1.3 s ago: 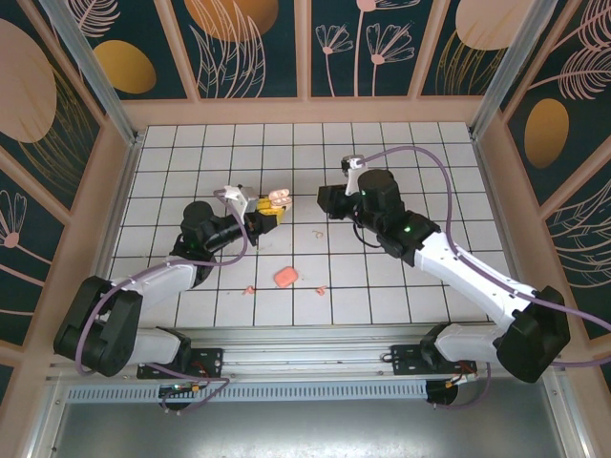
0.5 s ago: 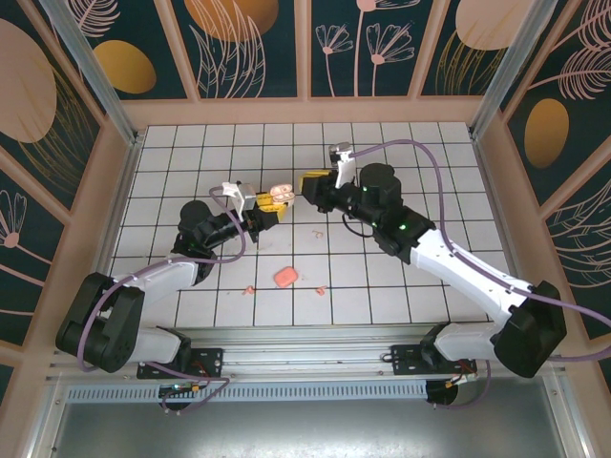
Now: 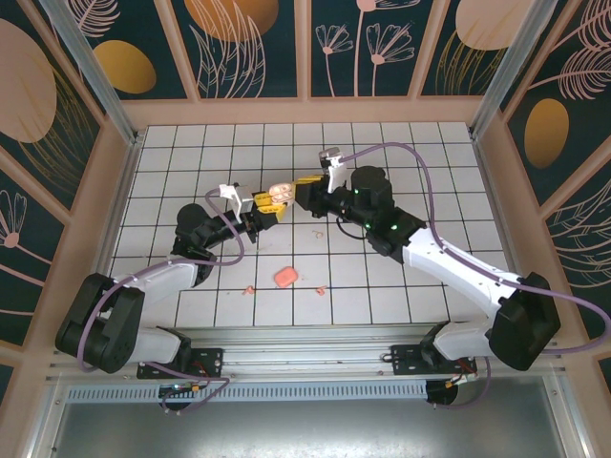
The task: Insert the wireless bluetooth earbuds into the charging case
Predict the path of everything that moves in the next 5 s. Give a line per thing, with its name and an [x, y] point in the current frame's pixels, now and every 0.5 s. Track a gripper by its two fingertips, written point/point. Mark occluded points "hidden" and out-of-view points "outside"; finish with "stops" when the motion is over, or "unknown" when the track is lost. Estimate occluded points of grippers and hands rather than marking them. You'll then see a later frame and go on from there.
pale pink open charging case: [281, 194] [280, 194] [279, 194] [279, 194] [278, 194] [278, 196] [277, 204] [275, 205] stops
pale pink earbud: [291, 189] [289, 190] [287, 191] [286, 192] [288, 192] [289, 193] hidden hidden hidden [361, 280] [361, 280]
robot's left gripper: [281, 200]/[284, 205] [281, 199]/[283, 204] [281, 199]/[283, 204] [280, 200]/[283, 205] [279, 199]/[282, 204] [276, 200]/[279, 206] [275, 208]/[278, 214] stops
robot's right gripper: [293, 185]/[299, 182] [289, 186]/[295, 183] [288, 188]/[293, 185] [287, 190]/[292, 186] [287, 194]/[292, 191] [299, 192]/[304, 189] [331, 219]/[337, 220] [352, 259]/[359, 261] [354, 273]/[363, 275] stops

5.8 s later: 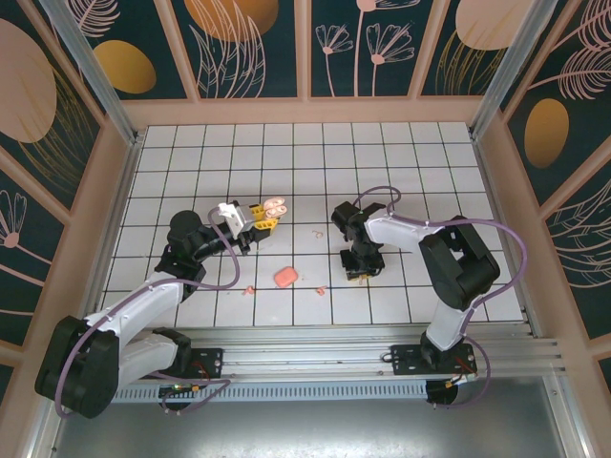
pale pink earbud: [361, 280] hidden hidden hidden hidden [285, 199] [279, 204] [277, 206] [278, 209] [279, 211] [280, 214]
robot's right gripper: [355, 278]/[362, 277] [343, 256]/[349, 256] [328, 233]/[333, 234] [313, 206]/[318, 206] [298, 191]/[303, 189] [288, 196]/[293, 193] [282, 200]/[288, 197] [280, 204]/[285, 201] [280, 206]/[285, 203] [282, 209]/[287, 205] [284, 214]/[289, 210]

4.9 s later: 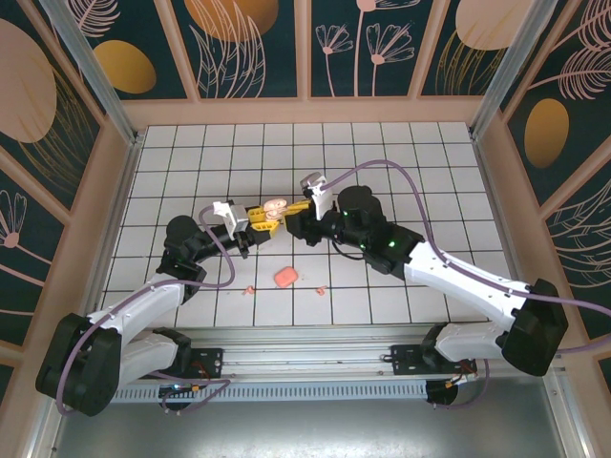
robot's right gripper: [284, 215]/[289, 211] [286, 214]/[290, 209] [285, 214]/[289, 209] [297, 214]/[302, 208] [294, 211]/[299, 205] [300, 215]/[305, 209] [290, 220]/[294, 215] [286, 219]/[290, 214] [283, 214]/[289, 209] [276, 212]/[283, 207] [272, 215]/[282, 209]

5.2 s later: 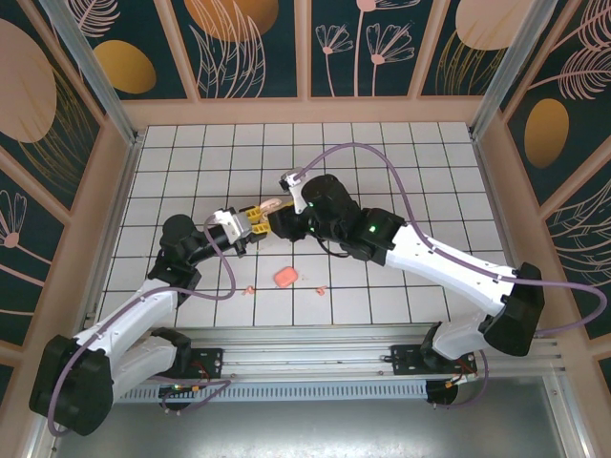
pale pink open charging case: [271, 209] [272, 208] [270, 205] [261, 206] [252, 207] [246, 207] [246, 206] [247, 205] stops
pale pink earbud: hidden hidden [276, 207] [267, 207] [258, 207] [250, 207] [251, 206] [252, 205] stops
pale pink earbud: hidden [318, 234] [318, 234] [318, 234] [318, 234] [318, 234] hidden hidden hidden hidden [351, 269]
robot's left gripper: [270, 214]/[273, 220] [272, 213]/[275, 220] [270, 210]/[273, 215] [262, 210]/[266, 213] [257, 212]/[261, 214] [247, 214]/[251, 215] [248, 215]/[252, 215] [248, 214]/[252, 214] stops
robot's right gripper: [271, 216]/[283, 210] [277, 214]/[291, 206] [315, 203]/[330, 203] [320, 232]/[335, 233] [319, 233]/[334, 234] [319, 232]/[333, 232] [317, 236]/[329, 236] [319, 235]/[326, 235] [334, 251]/[341, 251] [346, 266]/[354, 266] [339, 254]/[351, 255]

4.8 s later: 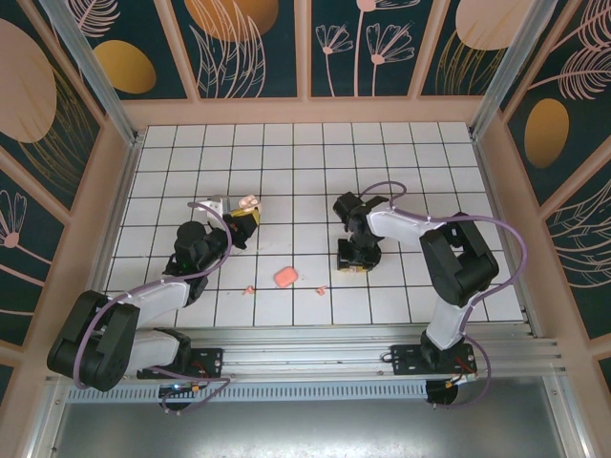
robot's right gripper: [345, 269]/[357, 270] [336, 252]/[347, 252] [339, 266]/[350, 265] [345, 274]/[357, 273] [347, 268]/[362, 267] [350, 279]/[364, 278] [343, 283]/[356, 283] [346, 271]/[358, 271] [347, 272]/[358, 272] [350, 273]/[358, 273] [348, 262]/[355, 263]

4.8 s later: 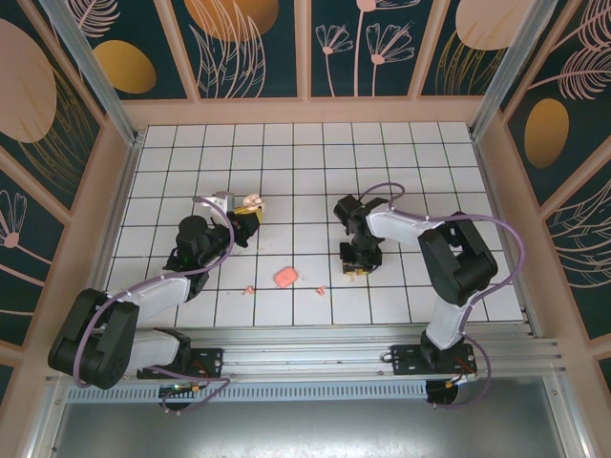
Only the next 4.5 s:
pale pink open charging case: [253, 202] [261, 205] [262, 208] [263, 210] [263, 210] [263, 210] [264, 211] [265, 211] [267, 213] [269, 216]
pale pink earbud: [352, 276] hidden hidden hidden [260, 210] [259, 212] [260, 213] [261, 214] [263, 217] [266, 220]
robot's left gripper: [255, 209]/[259, 210] [261, 211]/[264, 215] [262, 213]/[266, 218] [265, 217]/[269, 223] [265, 216]/[268, 222] [264, 215]/[267, 221] [264, 216]/[267, 221] [265, 217]/[269, 222] [267, 217]/[270, 223] [270, 223]/[273, 229]
robot's right gripper: [351, 272]/[358, 273] [328, 234]/[335, 234] [297, 201]/[304, 199] [272, 199]/[278, 196] [263, 206]/[268, 202] [261, 209]/[267, 206] [261, 210]/[267, 207] [263, 216]/[269, 211] [264, 216]/[270, 211] [266, 222]/[272, 216]

